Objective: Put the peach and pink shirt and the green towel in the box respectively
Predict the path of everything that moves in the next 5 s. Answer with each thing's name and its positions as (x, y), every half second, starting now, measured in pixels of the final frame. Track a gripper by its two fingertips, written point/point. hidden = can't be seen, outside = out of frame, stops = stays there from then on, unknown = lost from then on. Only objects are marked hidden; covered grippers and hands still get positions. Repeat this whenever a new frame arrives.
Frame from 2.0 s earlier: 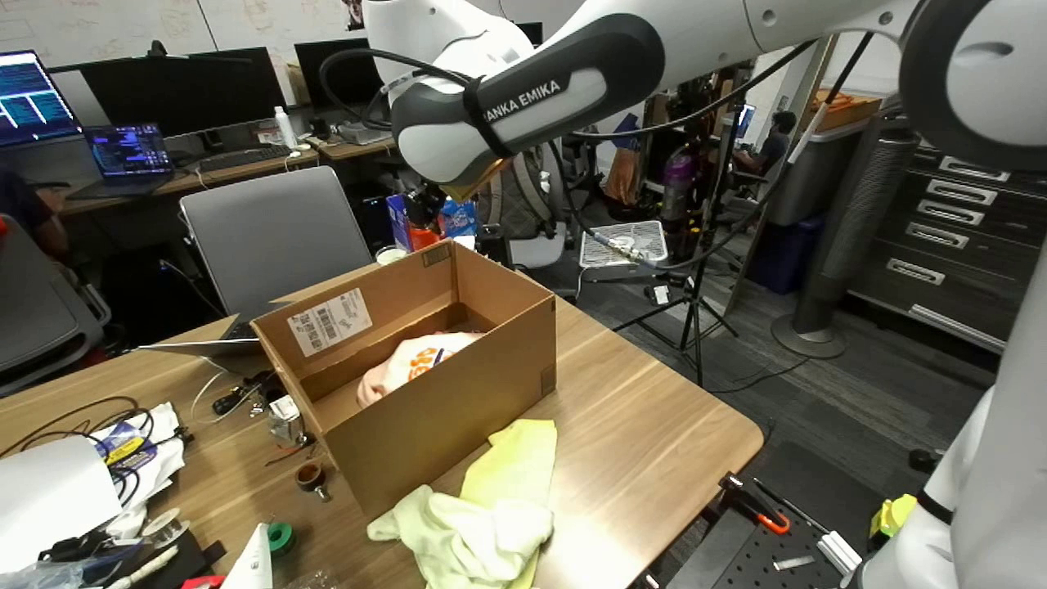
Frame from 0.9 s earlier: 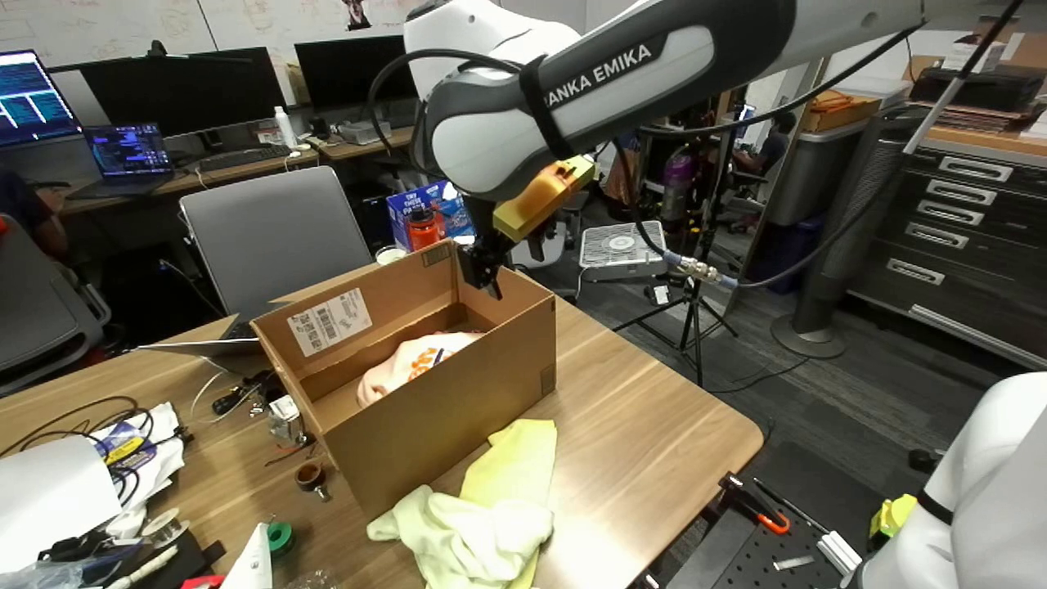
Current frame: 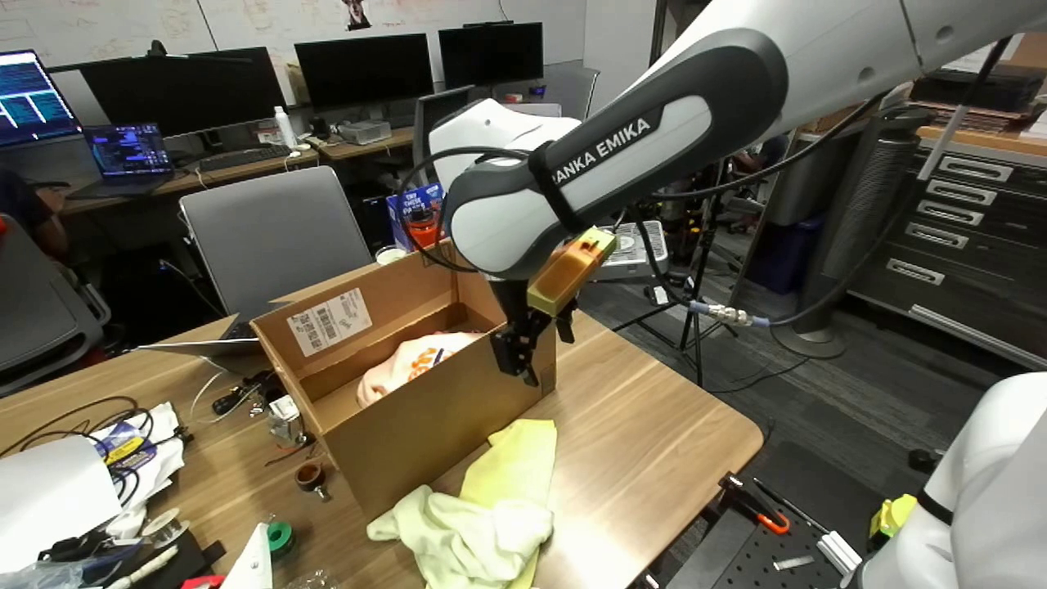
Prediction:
gripper: (568, 340)/(536, 380) (560, 379)/(532, 422) (550, 408)/(524, 453) (549, 437)/(526, 484) (545, 463)/(526, 514) (545, 492)/(526, 544) (543, 519)/(528, 571) (535, 517)/(521, 569) (525, 499)/(515, 548) (534, 494)/(525, 542) (530, 502)/(520, 551)

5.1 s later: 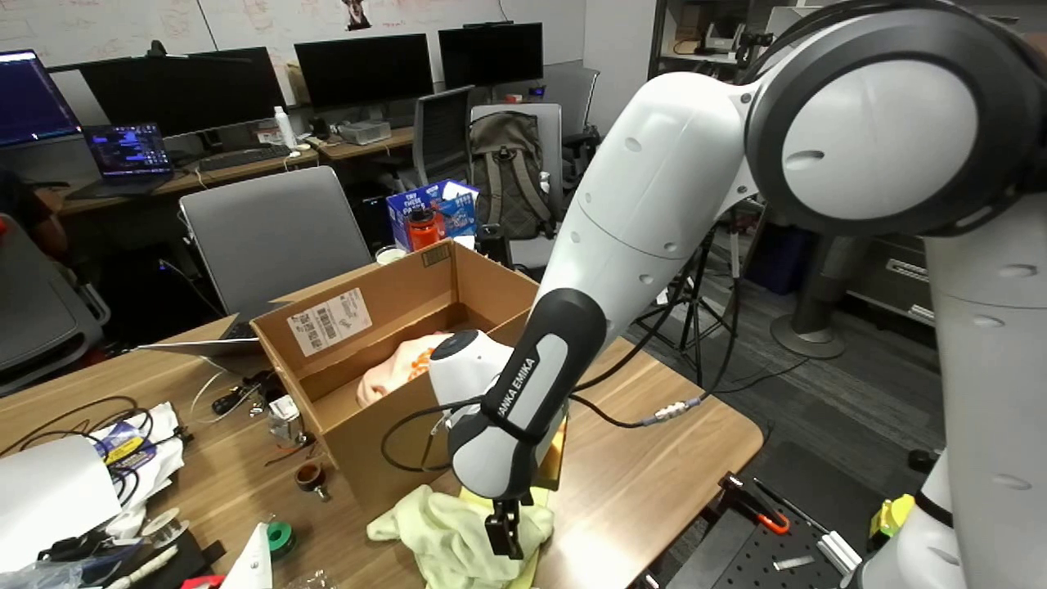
light green towel: (463, 538) (463, 538) (463, 538) (463, 538) (463, 538) (464, 538) (465, 538) (462, 535) (460, 526) (460, 509) (462, 458)
gripper: (528, 505)/(518, 554) (530, 511)/(521, 561) (537, 521)/(528, 571) (534, 523)/(524, 573) (518, 514)/(507, 563) (525, 513)/(514, 561) (528, 513)/(517, 559) (522, 517)/(518, 535) (512, 482)/(510, 487) (502, 447)/(500, 452) (484, 405)/(482, 410)

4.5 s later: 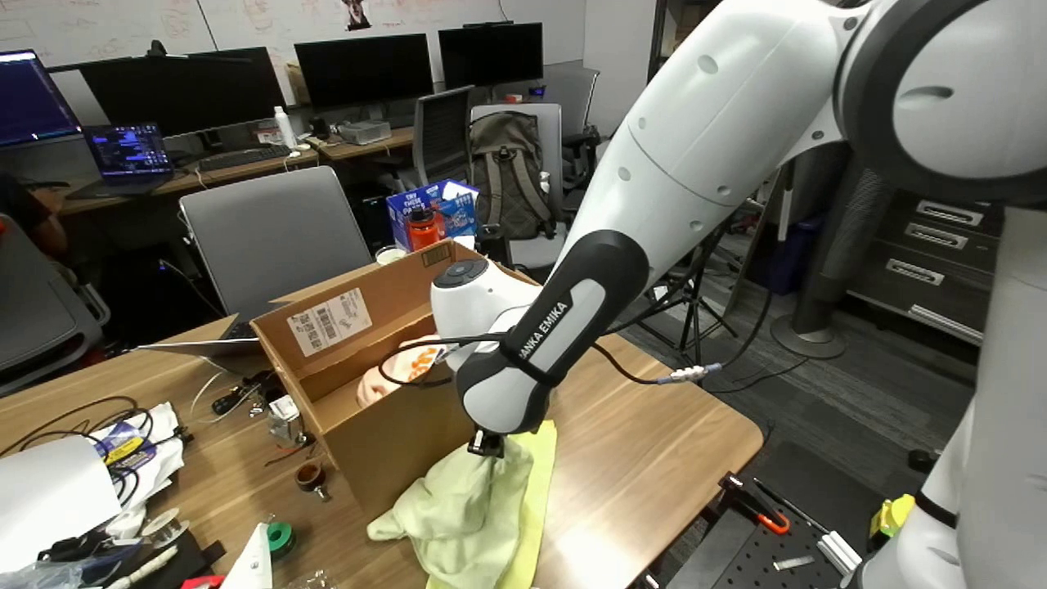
light green towel: (460, 512) (462, 461) (461, 406) (436, 381) (420, 348) (419, 300) (418, 253) (426, 241) (448, 299) hidden hidden
gripper: (503, 449)/(501, 454) (486, 410)/(484, 414) (457, 347)/(454, 351) (431, 317)/(428, 322) (403, 263)/(399, 267) (403, 185)/(399, 190) (414, 156)/(410, 161) (424, 164)/(420, 167) (434, 159)/(415, 177) (451, 147)/(412, 185) (461, 159)/(423, 197)

